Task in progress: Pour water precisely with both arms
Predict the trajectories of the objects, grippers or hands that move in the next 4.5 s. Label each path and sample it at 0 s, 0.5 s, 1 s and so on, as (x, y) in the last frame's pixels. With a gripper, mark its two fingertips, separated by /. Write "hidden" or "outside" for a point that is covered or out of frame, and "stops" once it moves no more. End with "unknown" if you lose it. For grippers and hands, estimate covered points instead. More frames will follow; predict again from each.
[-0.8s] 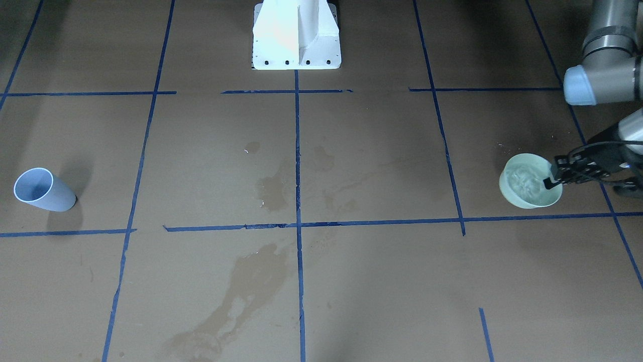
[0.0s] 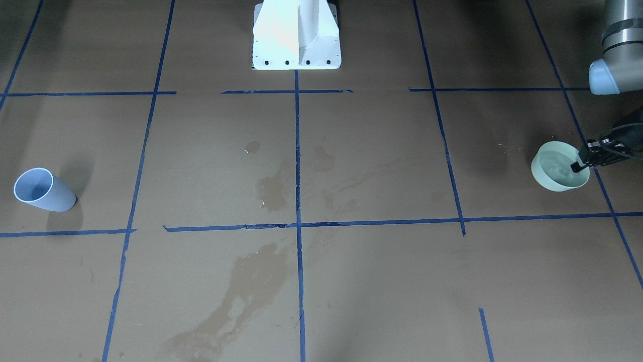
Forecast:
pale green bowl: (560, 167) (544, 168) (528, 170) (517, 171) stops
robot's left gripper: (571, 172)/(570, 172) (543, 177)/(542, 176) (531, 174)/(529, 174) (537, 174)/(523, 172) (563, 175)/(535, 171) (626, 173)/(592, 167) outside outside stops

